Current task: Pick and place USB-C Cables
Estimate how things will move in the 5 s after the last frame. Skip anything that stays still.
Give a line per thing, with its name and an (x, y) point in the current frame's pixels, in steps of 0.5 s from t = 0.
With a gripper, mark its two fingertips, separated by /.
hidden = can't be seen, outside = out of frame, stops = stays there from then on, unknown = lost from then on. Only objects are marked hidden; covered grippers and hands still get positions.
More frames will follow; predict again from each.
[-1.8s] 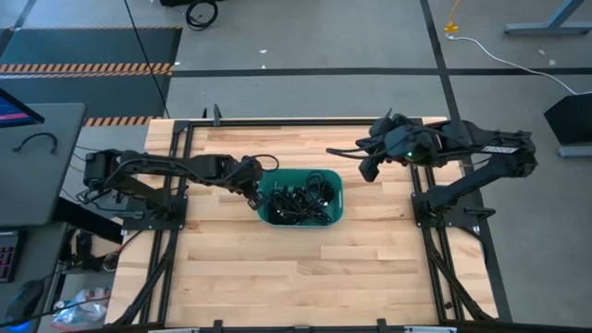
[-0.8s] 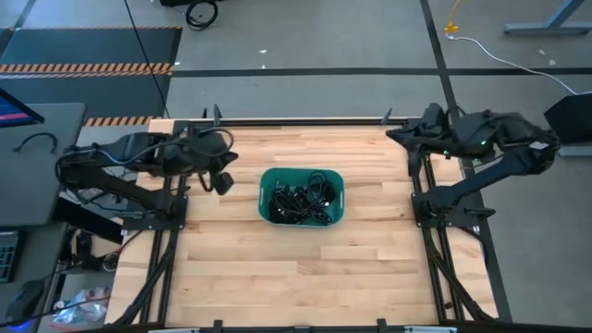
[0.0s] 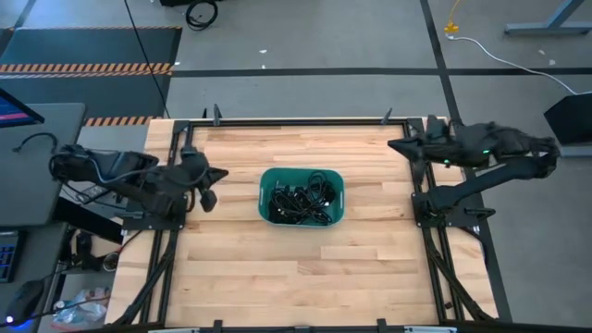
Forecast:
robot's left gripper: (228, 171)/(228, 171) (233, 188)/(233, 188) (232, 198)/(232, 198) (231, 204)/(231, 206) (233, 194)/(233, 196) (249, 179)/(249, 180) (237, 190)/(237, 191) (234, 197)/(233, 198) (233, 200)/(233, 201) stops
robot's right gripper: (387, 144)/(387, 144) (405, 139)/(405, 139) (415, 155)/(415, 155) (446, 194)/(444, 193) (416, 214)/(415, 213) (409, 214)/(408, 213) (410, 215)/(409, 214) (411, 215)/(410, 214) (411, 215)/(410, 214) (401, 214)/(400, 213) (390, 215)/(390, 214)

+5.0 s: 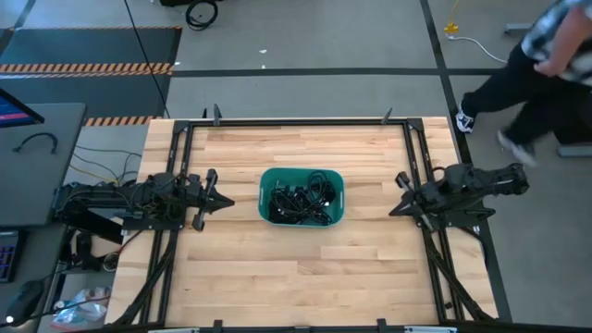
robot's right gripper: (390, 215)/(390, 214) (376, 216)/(376, 215) (370, 204)/(370, 203) (369, 205)/(369, 204) (369, 205)/(369, 204) (370, 204)/(369, 203) (373, 189)/(372, 188) (385, 162)/(385, 161) (364, 148)/(364, 148) (326, 131)/(326, 131) (293, 137)/(293, 137)

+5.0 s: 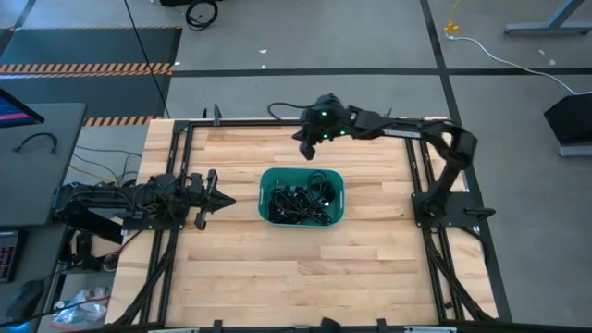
green plastic bin of black cables: (302, 197) (302, 197) (302, 198) (301, 203) (300, 208) stops
robot's right gripper: (293, 137)/(293, 137) (296, 155)/(296, 155) (292, 164)/(292, 164) (290, 171)/(290, 171) (284, 178)/(284, 178) (284, 180)/(284, 180) (291, 142)/(291, 142) (338, 144)/(338, 144) (353, 171)/(353, 171) (362, 176)/(362, 176) (367, 176)/(367, 176)

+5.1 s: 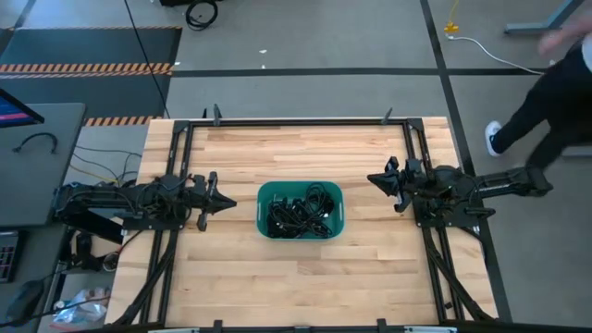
robot's right gripper: (367, 176)/(367, 176) (367, 169)/(367, 169) (368, 200)/(368, 199) stops

